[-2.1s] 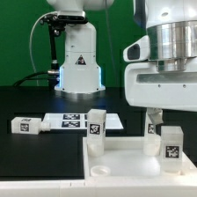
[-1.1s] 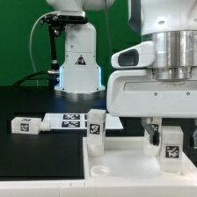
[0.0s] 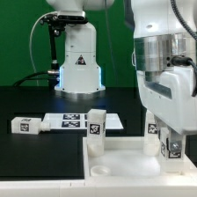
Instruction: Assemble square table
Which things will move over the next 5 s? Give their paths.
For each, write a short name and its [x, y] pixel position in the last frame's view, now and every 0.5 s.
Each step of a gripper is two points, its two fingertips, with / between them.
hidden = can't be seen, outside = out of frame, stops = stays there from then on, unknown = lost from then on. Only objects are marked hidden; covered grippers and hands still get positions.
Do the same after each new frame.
gripper: [167, 142]/[174, 148] [155, 141]/[191, 148] [149, 144]/[192, 147] [153, 145]/[189, 145] [162, 145]/[180, 147] [163, 143]/[174, 148] [166, 142]/[171, 150] [162, 147]/[190, 157] [156, 146]/outside [160, 147]/[190, 149] [162, 143]/[177, 147]

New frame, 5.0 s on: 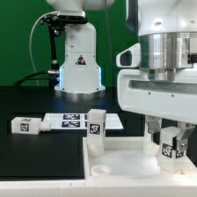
gripper: [162, 143]/[177, 147] [166, 143]/[172, 148] [169, 144]/[167, 149] [162, 146]/[177, 157] [155, 148]/[186, 157] [154, 145]/outside [160, 145]/[190, 147] [161, 144]/[176, 147] [164, 142]/[170, 146] [163, 142]/[162, 147] [163, 137]/[161, 145]

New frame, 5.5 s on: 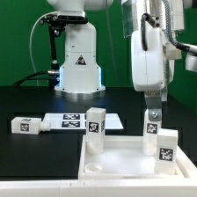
gripper: [161, 112]/[158, 119] [152, 110]/[150, 116] [104, 87]/[94, 87] [94, 93]/[85, 93] [52, 102]/[41, 105] [51, 104]/[41, 107] [35, 111]/[23, 112] [38, 109]/[32, 114] [39, 111]/[38, 117] [32, 112]/[30, 118] [28, 113]/[24, 121]

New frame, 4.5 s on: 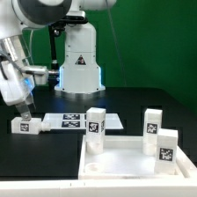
white table leg: [29, 126] [29, 126] [29, 125] [30, 125] [29, 123] [26, 121] [21, 122] [23, 123] [22, 127] stops
gripper: [32, 112]/[30, 118] [28, 113]/[24, 121] [28, 118]/[22, 126] [27, 121]/[22, 129] [25, 122]/[23, 126] [19, 121]/[23, 123] [13, 123]/[23, 122] [15, 124]/[26, 123] [16, 129]/[27, 128] [14, 125]/[38, 124] [6, 123]/[29, 123]

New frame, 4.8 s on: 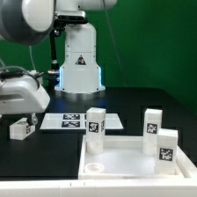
white table leg: [22, 128] [22, 128] [22, 128] [22, 128] [22, 128] [22, 124] [23, 118] [25, 110] [31, 105] [44, 106] [61, 109]
gripper: [6, 124]/[30, 124] [11, 122]/[36, 121] [7, 124]/[32, 121] [11, 124]/[34, 126] [13, 124]/[34, 128] [17, 124]/[27, 126] [16, 113]/[27, 114] [18, 111]/[30, 112] [20, 104]/[33, 104] [47, 101]/[63, 101] [49, 103]/[65, 103]

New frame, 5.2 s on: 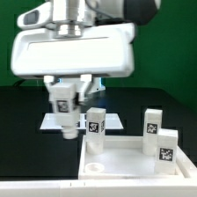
white table leg: [167, 152] [167, 152] [167, 152] [167, 152] [168, 150] [167, 148] stops
white table leg: [66, 109] [83, 119] [96, 130] [95, 137] [97, 142] [98, 145] [97, 145] stops
white table leg: [152, 132] [152, 132] [152, 132] [152, 132] [151, 131] [147, 130] stops
gripper: [63, 104]/[79, 104] [83, 119]/[101, 119] [96, 126]/[115, 127] [85, 130]/[103, 132] [91, 137]/[108, 138] [91, 141]/[108, 142] [87, 141]/[113, 143] [79, 137]/[119, 139] [81, 137]/[121, 139] [86, 137]/[111, 139] [93, 137]/[107, 140]

